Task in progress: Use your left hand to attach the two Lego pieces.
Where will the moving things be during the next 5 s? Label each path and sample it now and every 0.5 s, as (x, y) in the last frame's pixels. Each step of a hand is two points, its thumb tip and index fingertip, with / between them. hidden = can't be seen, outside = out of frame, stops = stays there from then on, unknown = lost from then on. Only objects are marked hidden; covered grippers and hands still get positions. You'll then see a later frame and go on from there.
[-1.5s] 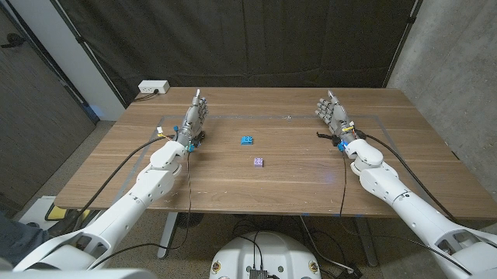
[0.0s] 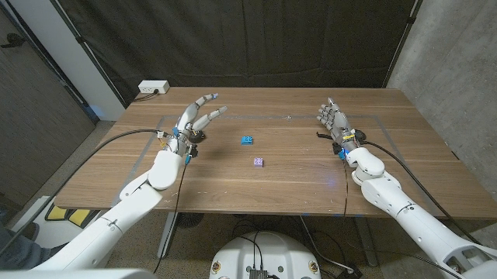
left robot hand: (227, 108)/(217, 95) (236, 122)/(229, 103) (245, 136)/(241, 112) (251, 142)/(251, 121) (254, 148)/(257, 128) (255, 153)/(257, 134) (257, 158)/(258, 139) (257, 160)/(259, 143) (258, 163)/(259, 147) (259, 165)/(260, 151) (259, 166)/(260, 153)
right robot hand: (329, 98)/(322, 105) (331, 98)/(323, 106) (333, 99)/(325, 107) (337, 102)/(328, 109) (340, 104)/(331, 111) (341, 107)/(331, 114) stops

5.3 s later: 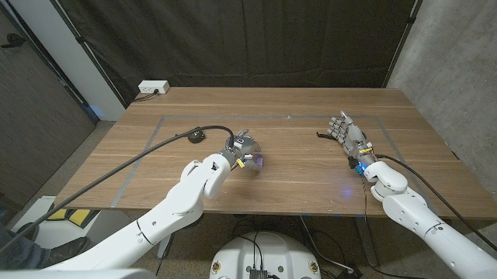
purple Lego brick: (259, 162) (259, 162) (259, 162) (258, 162) (257, 160) (256, 159) (255, 157) (253, 151) (250, 146) (248, 143) (247, 141)
left robot hand: (259, 167)/(260, 155) (258, 168)/(260, 157) (258, 168)/(260, 157) (257, 168)/(259, 157) (256, 166)/(259, 156) (255, 164)/(258, 155) (253, 161)/(257, 153) (250, 155)/(255, 147) (247, 148)/(253, 142) (245, 143)/(251, 139) (244, 141)/(250, 137)
right robot hand: (342, 111)/(332, 118) (342, 111)/(333, 118) (342, 112)/(333, 119) (342, 112)/(333, 119) (341, 111)/(332, 118) (340, 111)/(331, 118) (338, 110)/(329, 118) (336, 109)/(326, 116) (334, 107)/(324, 115) (333, 104)/(324, 112) (333, 100)/(325, 107)

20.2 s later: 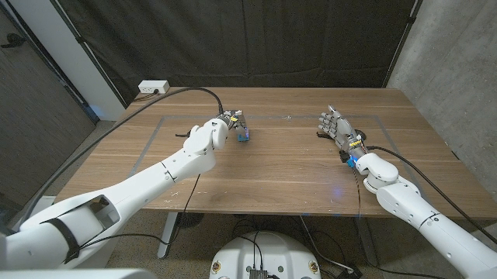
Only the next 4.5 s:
left robot hand: (242, 133)/(247, 129) (243, 133)/(248, 129) (245, 133)/(250, 130) (246, 131)/(251, 128) (245, 124)/(250, 120) (242, 109)/(245, 108) (237, 91)/(233, 90) (225, 80)/(224, 84) (216, 75)/(221, 81) (215, 78)/(221, 81)
right robot hand: (329, 105)/(322, 113) (328, 105)/(322, 113) (328, 105)/(322, 113) (330, 106)/(323, 113) (332, 105)/(324, 113) (333, 102)/(323, 111) (333, 99)/(322, 106) (335, 97)/(324, 103) stops

